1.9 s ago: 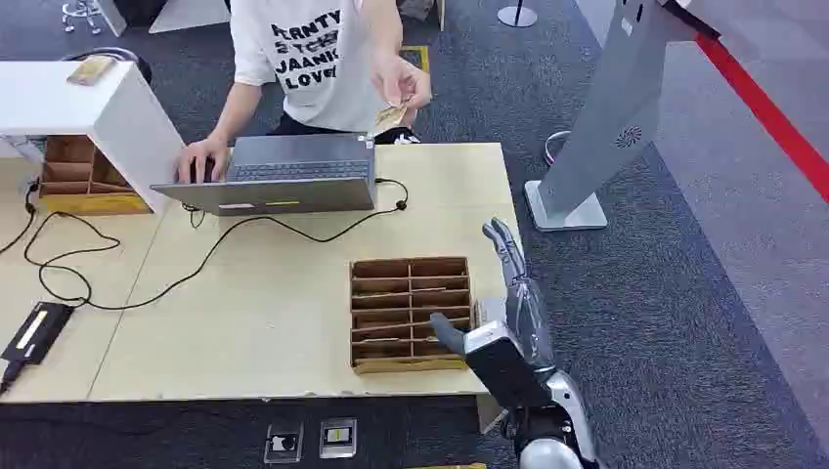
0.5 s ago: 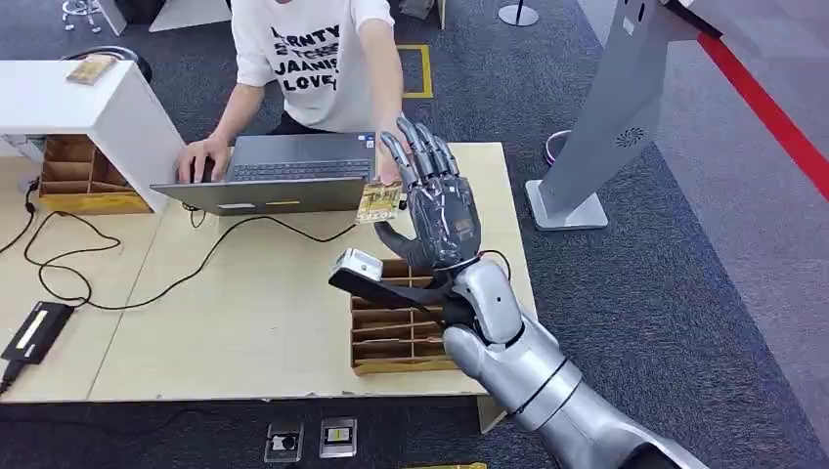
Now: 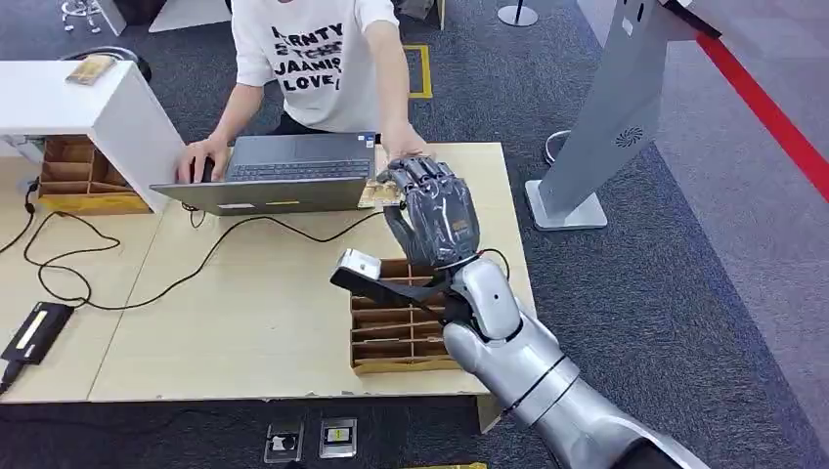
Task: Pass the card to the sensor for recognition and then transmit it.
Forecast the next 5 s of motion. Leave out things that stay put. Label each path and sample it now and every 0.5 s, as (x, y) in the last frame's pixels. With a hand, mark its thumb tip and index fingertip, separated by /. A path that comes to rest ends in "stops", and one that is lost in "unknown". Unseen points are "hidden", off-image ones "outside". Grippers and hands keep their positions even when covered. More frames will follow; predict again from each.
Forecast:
yellow printed card: (381, 193) (374, 196) (380, 196) (385, 197) (420, 189) (486, 208) (527, 242) (531, 272) (534, 299) (526, 309) (518, 316)
robot hand: (389, 207)/(381, 178) (385, 197)/(376, 185) (391, 196)/(380, 185) (396, 196)/(385, 184) (434, 190)/(425, 177) (501, 211)/(494, 197) (540, 245)/(532, 232) (543, 275)/(534, 262) (544, 299)/(536, 285) (537, 308)/(532, 292) (530, 315)/(527, 298)
human hand on the right: (391, 178)/(409, 180) (395, 172)/(413, 180) (405, 182)/(420, 191) (415, 192)/(427, 202) (419, 201)/(431, 206) stops

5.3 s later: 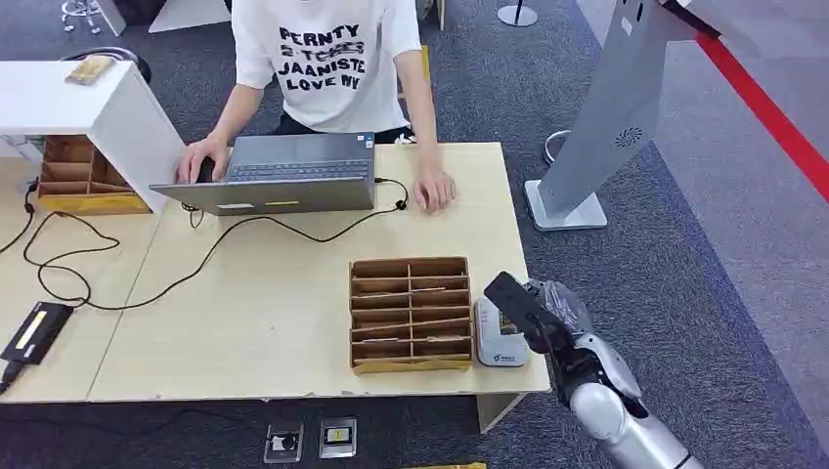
yellow printed card: (514, 317) (519, 328) (521, 343) (523, 346) (524, 343) (514, 319) (497, 278) (479, 237) (431, 196) (383, 154) (380, 127)
white card reader: (501, 332) (503, 334) (505, 349) stops
robot hand: (526, 317)/(523, 301) (528, 328)/(527, 311) (528, 341)/(528, 324) (531, 344)/(531, 327) (532, 341)/(531, 324) (523, 318)/(520, 302) (506, 278)/(499, 264) (490, 238)/(478, 225) (440, 197)/(431, 184) (390, 155)/(383, 143) (383, 133)/(378, 119)
human hand on the right: (422, 206)/(433, 207) (422, 206)/(433, 207) (422, 206)/(433, 207) (422, 206)/(433, 207) (422, 206)/(433, 207) (423, 206)/(434, 208) (425, 207)/(436, 209) (426, 207)/(438, 210) (398, 178)/(412, 185) (369, 149)/(387, 160) (375, 130)/(392, 142)

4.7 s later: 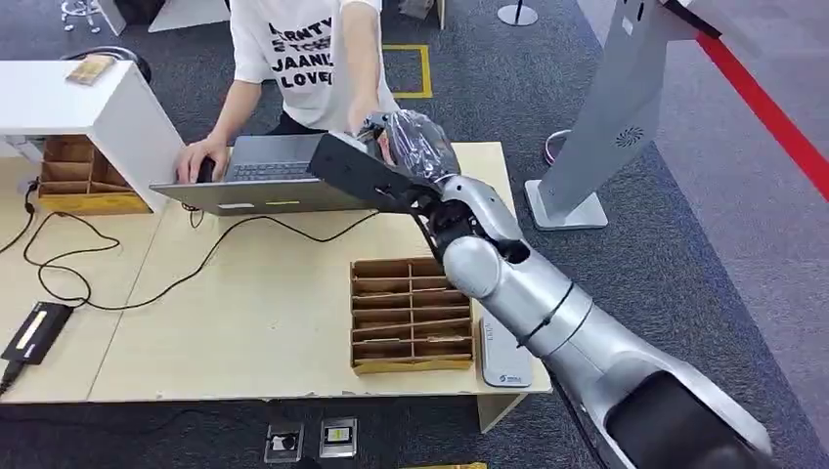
yellow printed card: (364, 137) (391, 121) hidden hidden hidden hidden (443, 203) (443, 201) (443, 197) (444, 186) (442, 178)
robot hand: (370, 139)/(364, 127) (391, 129)/(388, 113) (387, 131)/(398, 87) (376, 167)/(399, 91) (391, 223)/(411, 142) (421, 279)/(432, 207) (451, 336)/(453, 273) (444, 356)/(441, 289) (427, 367)/(420, 293) (412, 373)/(401, 301) (419, 365)/(416, 313)
human hand on the right: (358, 137)/(377, 150) (386, 125)/(403, 136) (411, 132)/(426, 141) (425, 163)/(442, 170) (430, 182)/(450, 189) (431, 187)/(456, 195) (432, 192)/(461, 201) (433, 191)/(460, 202) (434, 188)/(456, 203) (438, 181)/(452, 195) (435, 183)/(447, 189)

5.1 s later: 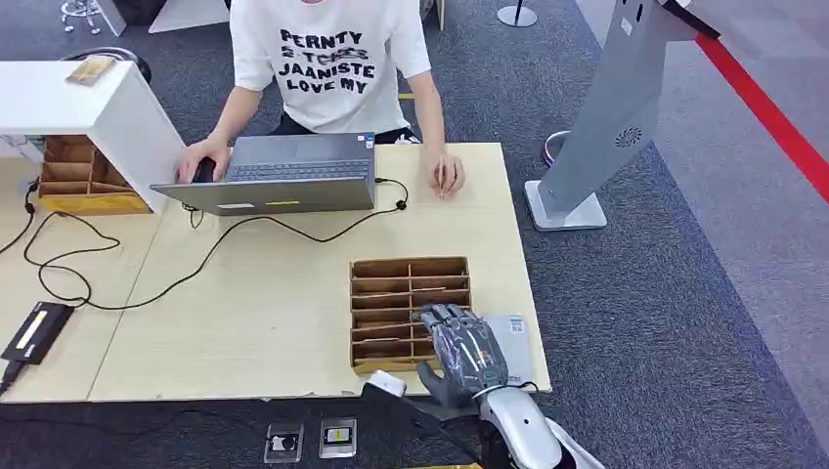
yellow printed card: (442, 178) (438, 183) (439, 194) (442, 197) (445, 188) (446, 182) (447, 176) (445, 179) (444, 183) (444, 188) (445, 195)
robot hand: (421, 364)/(420, 315) (443, 359)/(438, 317) (458, 352)/(452, 327) (469, 347)/(464, 332) (476, 342)/(472, 328) (484, 332)/(479, 318) (492, 321)/(486, 308) (473, 336)/(471, 293) (454, 350)/(457, 277) (444, 356)/(447, 277) (439, 354)/(440, 287)

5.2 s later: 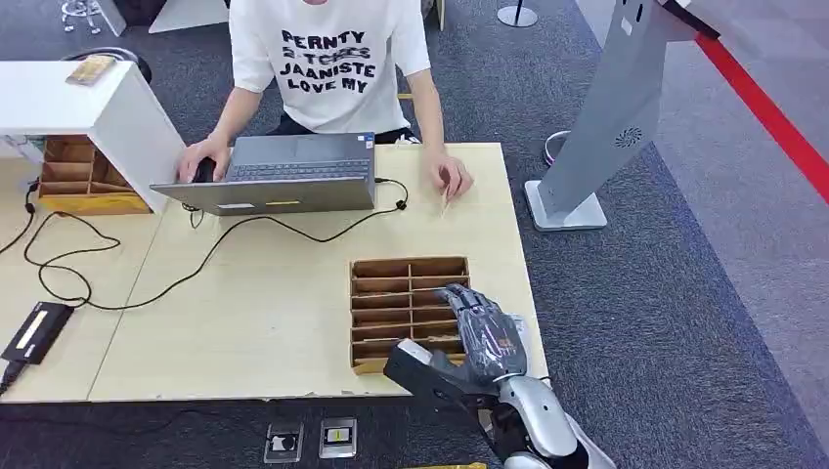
yellow printed card: (446, 198) (443, 194) (442, 202) (438, 198) (433, 196) (433, 196) (433, 193) (438, 180) (446, 179) (446, 185) (437, 193)
yellow printed card: (446, 341) (446, 341) (446, 341) (446, 341) (446, 341) (446, 341) (446, 341) (446, 340) (448, 339) (448, 338) (459, 324)
robot hand: (437, 354)/(438, 291) (451, 350)/(448, 304) (461, 349)/(456, 306) (457, 354)/(453, 315) (453, 352)/(449, 316) (448, 353)/(444, 320) (441, 354)/(438, 325) (440, 351)/(436, 331) (443, 343)/(439, 332) (443, 342)/(439, 332) (449, 325)/(446, 314)
human hand on the right: (440, 187)/(451, 194) (442, 188)/(453, 193) (440, 190)/(457, 200) (435, 188)/(448, 196) (435, 184)/(447, 192) (434, 185)/(447, 194) (435, 183)/(448, 190) (437, 172)/(452, 177) (439, 170)/(455, 175) (439, 176)/(457, 181) (436, 187)/(453, 195)

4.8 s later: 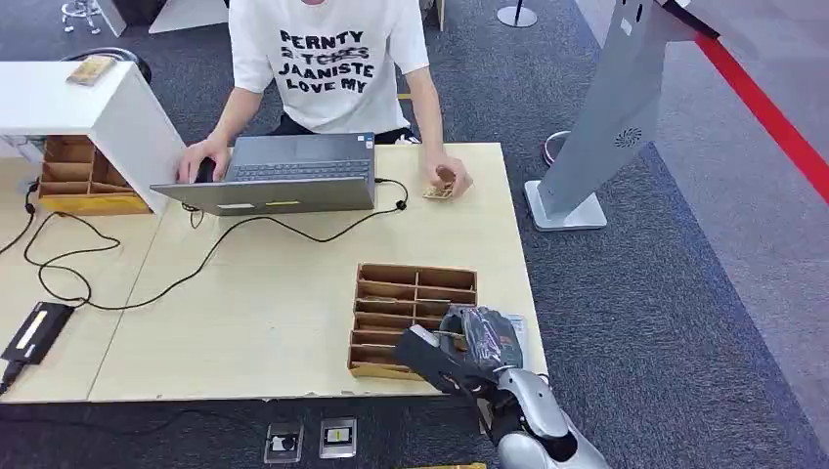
yellow printed card: (453, 337) (466, 306) (482, 281) (466, 257) (428, 223) (376, 189) (362, 164) (367, 165) hidden hidden (430, 176)
robot hand: (446, 338)/(443, 328) (453, 304)/(451, 293) (474, 281)/(473, 269) (459, 260)/(457, 248) (420, 227)/(418, 216) (370, 195)/(367, 183) (357, 170)/(354, 156) (365, 178)/(364, 149) (368, 195)/(371, 132) (372, 213)/(382, 121) (378, 234)/(409, 136)
human hand on the right: (438, 183)/(456, 192) (433, 193)/(448, 201) (433, 193)/(449, 200) (434, 180)/(455, 192) (411, 199)/(429, 203) (376, 200)/(391, 219) (354, 177)/(364, 202) (361, 161)/(375, 180) (394, 161)/(410, 176) (420, 162)/(438, 175) (423, 167)/(439, 180)

